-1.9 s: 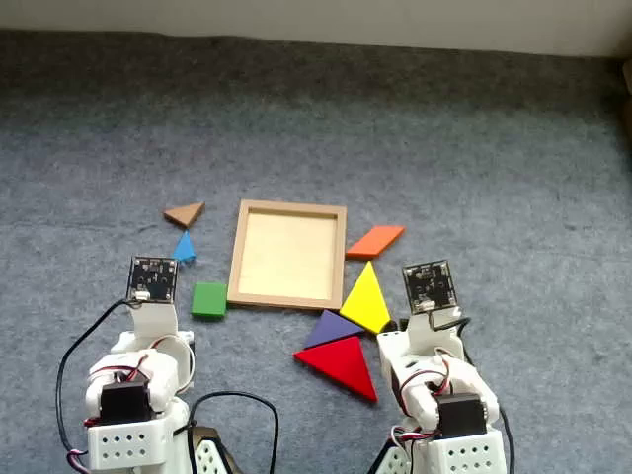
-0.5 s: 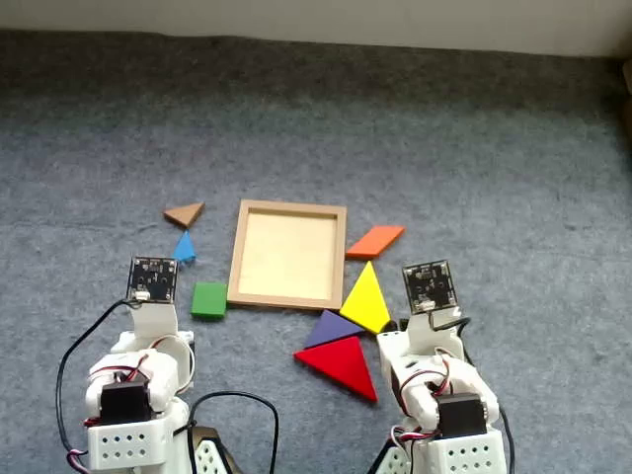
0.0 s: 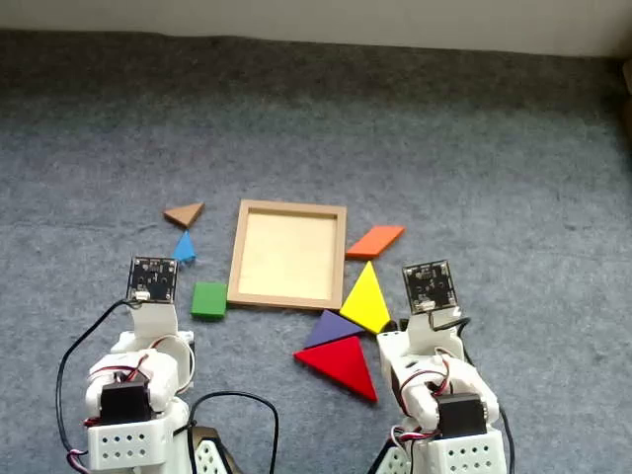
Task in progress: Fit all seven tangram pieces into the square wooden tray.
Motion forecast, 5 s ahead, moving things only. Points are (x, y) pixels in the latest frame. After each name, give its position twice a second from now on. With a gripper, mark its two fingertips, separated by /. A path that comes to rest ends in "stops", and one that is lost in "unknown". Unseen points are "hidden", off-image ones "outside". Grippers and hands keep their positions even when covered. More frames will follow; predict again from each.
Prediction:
right gripper: (391, 323)/(403, 321) (393, 335)/(405, 333) (428, 321)/(438, 319) (462, 280)/(474, 278) (428, 300)/(439, 297) (362, 315)/(375, 310) (347, 334)/(374, 319) (345, 319)/(381, 303) (347, 315)/(384, 300) (367, 307)/(403, 297) (372, 294)/(408, 287)

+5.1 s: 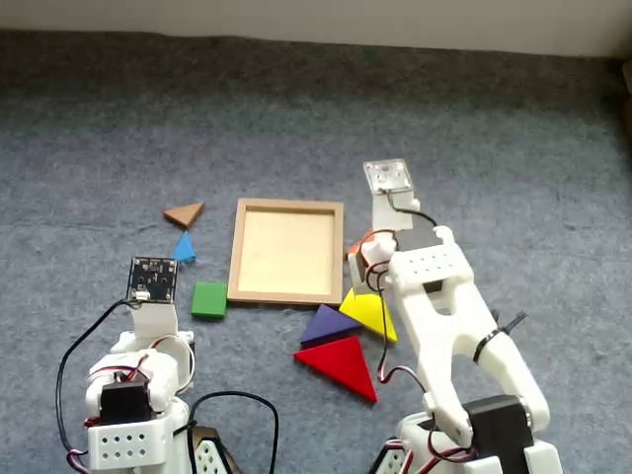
yellow large triangle: (368, 304) (368, 304) (378, 314) (389, 322) (389, 322) (390, 319) (391, 310) (393, 301) (378, 280) (341, 248) (319, 244)
right gripper: (368, 289)/(405, 282) (354, 293)/(389, 285) (365, 295)/(401, 288) (380, 303)/(416, 299) (372, 315)/(410, 312) (369, 314)/(406, 314) (372, 308)/(405, 306) (375, 301)/(405, 298) (361, 285)/(389, 279) (324, 259)/(351, 249) (299, 255)/(326, 242)

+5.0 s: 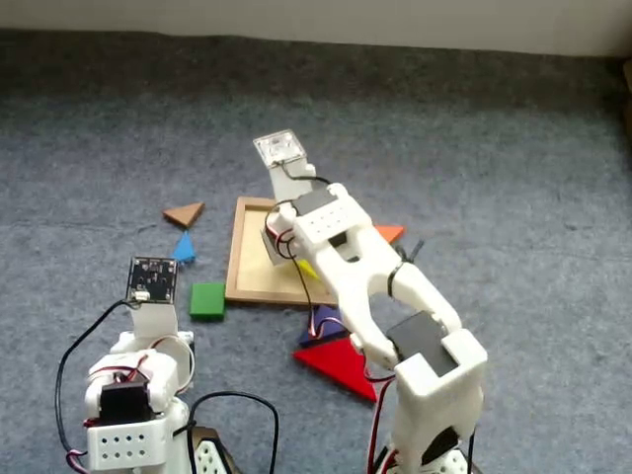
right gripper: (297, 255)/(324, 242) (298, 254)/(325, 242) (298, 253)/(327, 243) (283, 264)/(313, 247) (289, 259)/(319, 242) (303, 276)/(333, 260) (322, 292)/(353, 275) (325, 325)/(355, 304) (326, 360)/(354, 336) (327, 378)/(355, 352) (329, 387)/(357, 359)

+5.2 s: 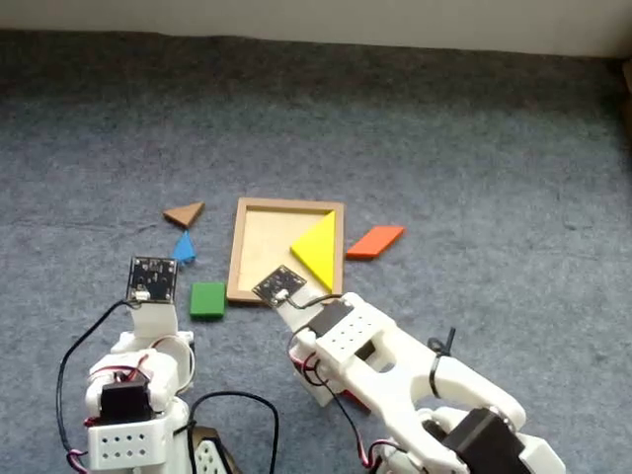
red large triangle: (341, 373) (341, 373) (341, 372) (341, 366) (341, 367) (343, 370) (324, 340) (309, 311) (308, 294) (312, 278) (321, 268)
right gripper: (330, 390)/(357, 361) (330, 390)/(357, 361) (330, 387)/(356, 360) (330, 377)/(354, 353) (330, 378)/(352, 353) (333, 381)/(352, 357) (315, 352)/(333, 328) (302, 323)/(319, 299) (303, 307)/(320, 284) (306, 294)/(323, 270) (308, 288)/(328, 263)

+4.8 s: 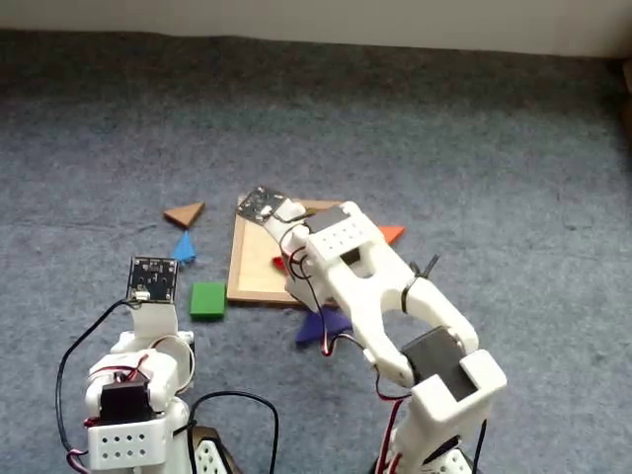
red large triangle: (320, 270) (322, 267) (321, 264) (299, 272) (289, 276) stops
left gripper: (170, 341)/(156, 341) (170, 341)/(156, 341) (170, 341)/(156, 341) (170, 341)/(156, 341) (170, 341)/(156, 341) (170, 341)/(156, 341) (170, 341)/(156, 341) (170, 341)/(156, 341) (170, 341)/(156, 341) (168, 338)/(155, 338) (158, 319)/(146, 318)
right gripper: (310, 288)/(328, 264) (305, 288)/(328, 262) (322, 274)/(345, 249) (299, 287)/(322, 262) (293, 288)/(315, 262) (298, 287)/(320, 261) (307, 292)/(329, 267) (335, 301)/(357, 277) (375, 311)/(400, 294) (403, 305)/(433, 301) (404, 291)/(433, 290)

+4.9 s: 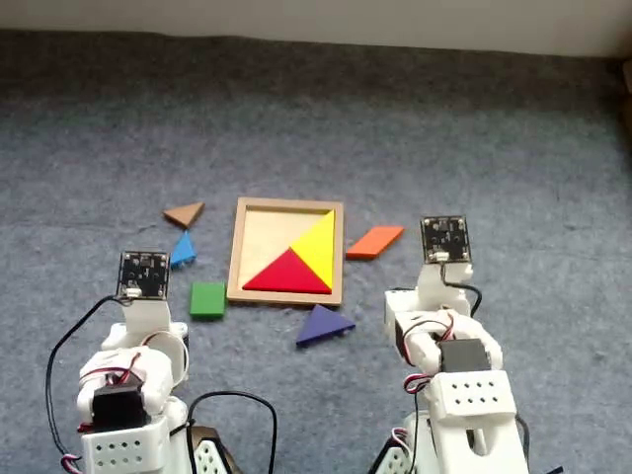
green square: (208, 300) (208, 300) (208, 300) (208, 300) (208, 300) (209, 302) (210, 303) (211, 306) (211, 306) (206, 309) (198, 293)
left gripper: (163, 329)/(149, 329) (139, 280)/(132, 274) (160, 318)/(152, 307) (202, 317)/(196, 287) (208, 318)/(200, 278) (214, 314)/(202, 276) (220, 309)/(204, 274) (215, 328)/(203, 286) (220, 322)/(199, 288) (219, 320)/(198, 290) (226, 288)/(203, 265)

